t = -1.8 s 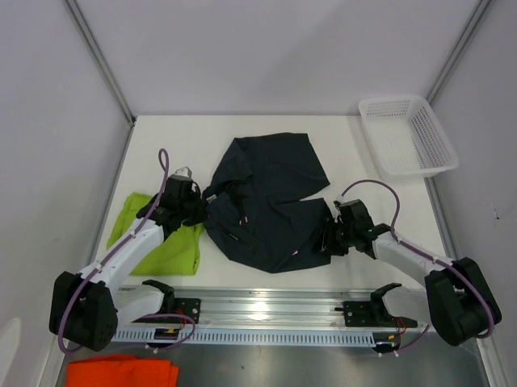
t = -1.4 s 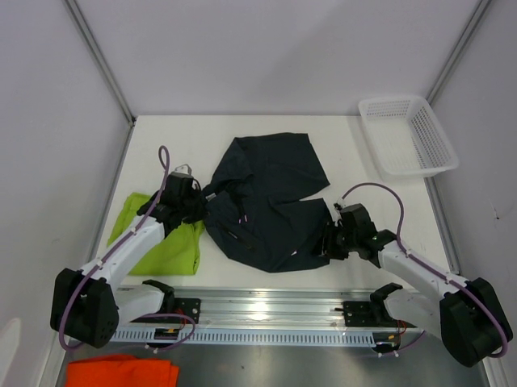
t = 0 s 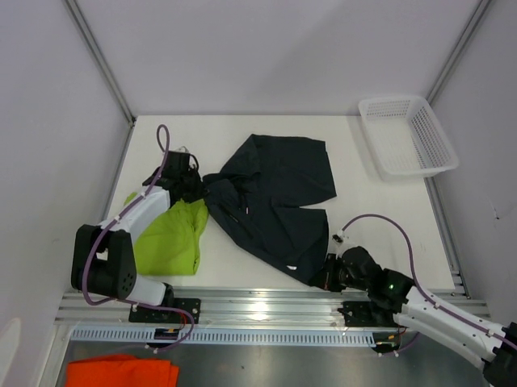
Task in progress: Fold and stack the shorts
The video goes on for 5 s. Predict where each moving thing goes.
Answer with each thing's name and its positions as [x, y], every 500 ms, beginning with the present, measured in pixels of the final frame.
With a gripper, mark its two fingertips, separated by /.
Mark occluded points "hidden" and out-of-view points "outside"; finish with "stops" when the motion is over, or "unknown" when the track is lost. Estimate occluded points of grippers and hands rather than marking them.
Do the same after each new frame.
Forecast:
dark navy shorts: [276, 200] [273, 190] [257, 162] [237, 141] [226, 165] [215, 190] [255, 100] [270, 102] [264, 170] [262, 199] [261, 203]
robot's left gripper: [207, 194]/[207, 194] [204, 188]/[204, 188] [189, 128]/[189, 128] [162, 72]/[162, 72] [126, 83]/[126, 83] [132, 60]/[132, 60] [166, 9]/[166, 9] [194, 70]/[194, 70] [209, 173]/[209, 173] [189, 209]/[193, 207] [190, 229]/[203, 217]
robot's right gripper: [310, 282]/[310, 282] [309, 267]/[309, 267] [315, 208]/[315, 208] [344, 123]/[344, 123] [382, 159]/[382, 159] [368, 132]/[368, 132] [377, 50]/[377, 50] [360, 74]/[360, 74] [333, 184]/[333, 184] [326, 235]/[326, 235] [326, 234]/[326, 234]

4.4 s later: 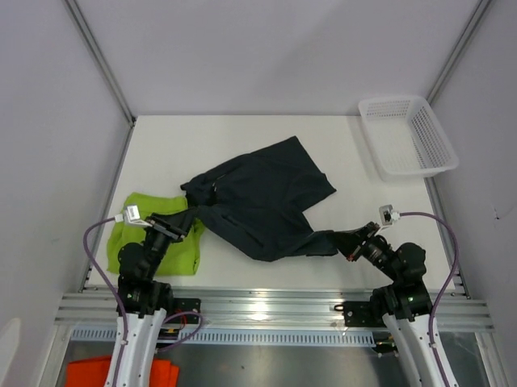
dark navy shorts: [263, 198] [261, 203] [261, 206] [262, 209] [263, 210] [263, 210] [263, 210] [263, 209] [267, 207] [274, 205] [279, 203]
robot's left gripper: [190, 209]/[194, 207] [189, 227]/[202, 216] [187, 237]/[203, 222] [178, 205]/[196, 189] [173, 176]/[190, 160] [184, 181]/[200, 166] [185, 184]/[200, 168] [183, 180]/[197, 165] [186, 175]/[199, 161] [200, 173]/[212, 162] [203, 180]/[212, 172]
robot's right gripper: [326, 233]/[326, 233] [325, 235]/[325, 235] [326, 232]/[326, 232] [315, 235]/[333, 235] [292, 153]/[312, 156] [293, 140]/[308, 141] [287, 141]/[299, 142] [292, 138]/[292, 138] [307, 134]/[307, 134] [315, 133]/[315, 133] [315, 134]/[315, 134]

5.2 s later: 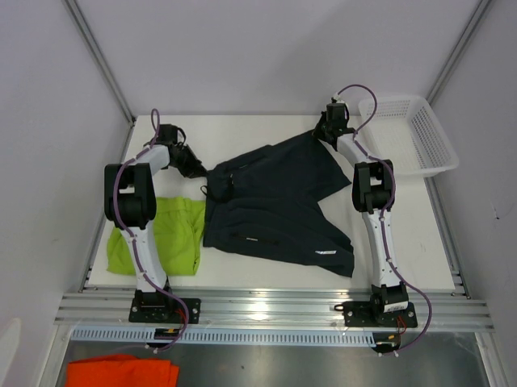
dark navy shorts: [279, 203] [277, 188] [273, 171] stops
robot's left gripper: [207, 175]/[208, 173] [210, 151]/[210, 151] [200, 132]/[209, 121] [189, 143]/[202, 130] [200, 195]/[214, 183] [204, 197]/[216, 188] [210, 193]/[210, 192] [194, 185]/[194, 185] [190, 191]/[199, 182] [197, 200]/[211, 187] [205, 190]/[205, 190]
robot's right gripper: [315, 134]/[315, 134] [318, 125]/[318, 125] [318, 89]/[333, 99] [328, 119]/[341, 127] [333, 190]/[342, 193] [332, 212]/[339, 214] [321, 215]/[323, 215] [299, 232]/[299, 232] [319, 216]/[323, 217] [329, 217]/[337, 219] [333, 217]/[340, 220]

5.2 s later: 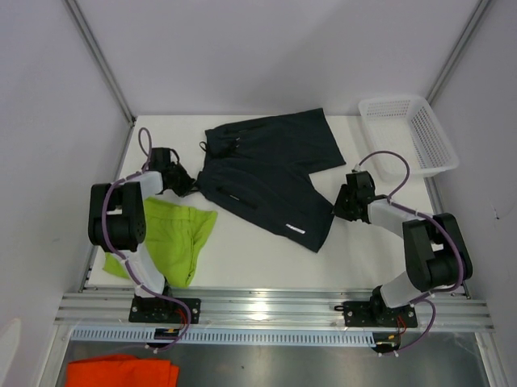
dark navy shorts: [271, 172] [262, 172] [259, 173] [258, 173] [258, 173] [258, 173] [258, 173] [258, 173] [258, 171] stops
robot's left gripper: [200, 188]/[200, 188] [187, 175]/[187, 175] [172, 177]/[183, 164] [221, 185]/[235, 177] [248, 221]/[265, 222] [268, 239]/[285, 254] [273, 243]/[286, 260] [285, 250]/[286, 252] [270, 232]/[270, 232] [274, 231]/[274, 231] [271, 227]/[271, 227]
robot's right gripper: [332, 212]/[336, 214] [313, 226]/[313, 226] [315, 220]/[320, 221] [303, 212]/[311, 212] [303, 212]/[311, 212] [302, 211]/[310, 211] [302, 211]/[309, 211] [302, 210]/[310, 211] [308, 212]/[316, 214] [303, 217]/[311, 218] [303, 218]/[311, 219]

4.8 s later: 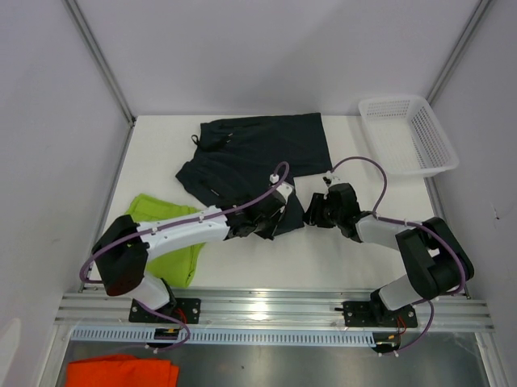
dark navy shorts: [258, 168] [257, 166] [257, 165] [256, 164] [256, 164] [256, 163] [257, 163] [258, 163] [259, 165] [264, 171] [269, 176]
robot's left gripper: [272, 229]/[272, 229] [265, 218]/[265, 218] [261, 215]/[261, 215] [254, 206]/[254, 206] [250, 204]/[250, 204] [248, 195]/[248, 195] [247, 194]/[247, 194] [252, 201]/[252, 201] [264, 210]/[264, 210] [296, 253]/[296, 253] [320, 265]/[326, 269]
robot's right gripper: [303, 218]/[312, 219] [298, 220]/[308, 220] [299, 211]/[309, 211] [291, 201]/[300, 203] [282, 206]/[290, 208] [287, 204]/[296, 206] [300, 193]/[300, 193] [311, 179]/[316, 179] [315, 187]/[326, 187] [323, 189]/[337, 192] [338, 189]/[353, 194]

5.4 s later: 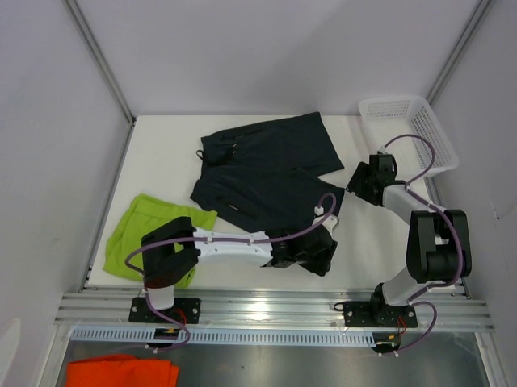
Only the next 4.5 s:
dark navy shorts: [273, 181] [273, 181] [273, 181] [273, 181] [273, 181] [278, 180] [282, 182] [283, 182] [283, 182] [284, 177]
robot's left gripper: [316, 260]/[329, 267] [237, 183]/[255, 182] [190, 202]/[208, 192] [186, 202]/[203, 191] [184, 201]/[202, 190] [183, 203]/[200, 192] [194, 213]/[208, 202] [204, 211]/[212, 204] [206, 206]/[209, 203] [209, 191]/[209, 191]
robot's right gripper: [349, 189]/[364, 196] [324, 207]/[339, 214] [306, 248]/[320, 255] [313, 256]/[324, 268] [312, 247]/[318, 258] [325, 246]/[325, 246] [335, 247]/[335, 247] [334, 248]/[334, 248] [334, 247]/[334, 247] [335, 241]/[335, 241]

